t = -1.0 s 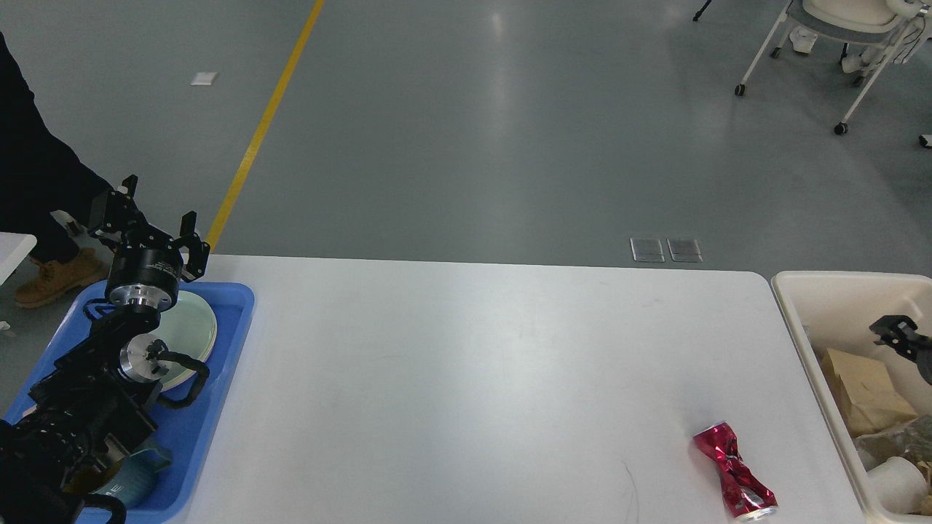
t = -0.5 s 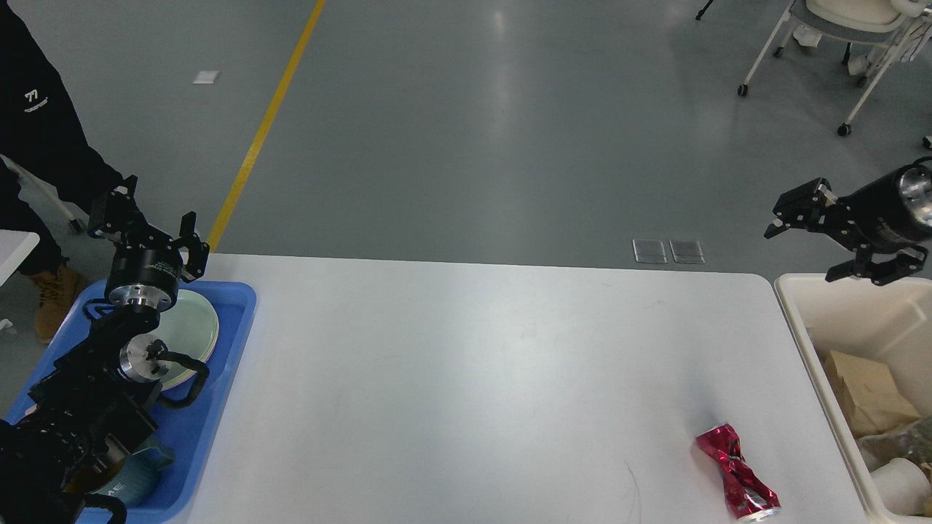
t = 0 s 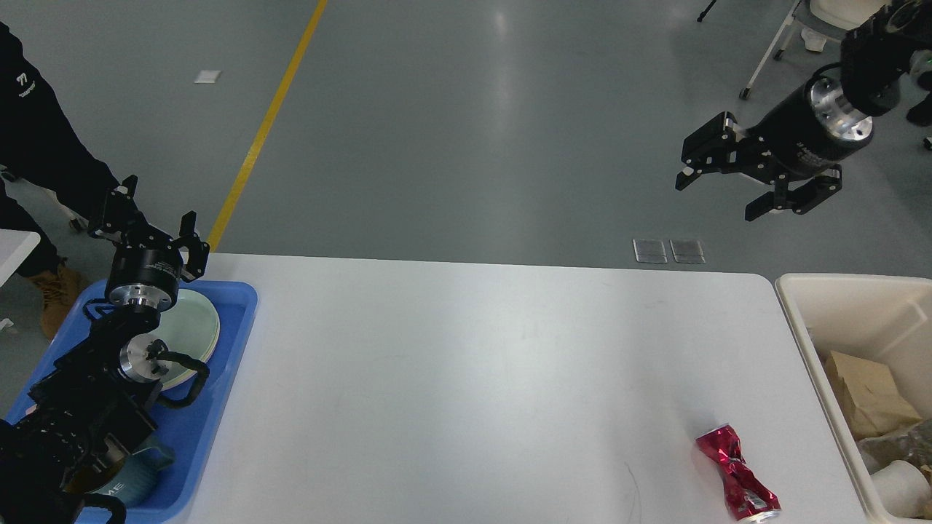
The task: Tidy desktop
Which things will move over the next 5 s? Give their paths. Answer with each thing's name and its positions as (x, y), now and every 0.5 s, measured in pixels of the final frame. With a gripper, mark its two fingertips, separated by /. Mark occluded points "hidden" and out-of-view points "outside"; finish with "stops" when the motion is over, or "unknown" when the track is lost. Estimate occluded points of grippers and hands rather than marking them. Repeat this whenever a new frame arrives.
crushed red can: (737, 472) (737, 472) (737, 472) (737, 472) (737, 472) (737, 446) (740, 327) (793, 213) (909, 287) hidden hidden
robot's right gripper: (673, 187)/(736, 214) (679, 288)/(743, 289) (730, 443)/(791, 421) (716, 469)/(775, 450) (687, 459)/(742, 443) (709, 446)/(709, 446) (709, 331)/(709, 331) (771, 196)/(771, 196) (916, 247)/outside (911, 348)/outside (871, 201)/(842, 250)

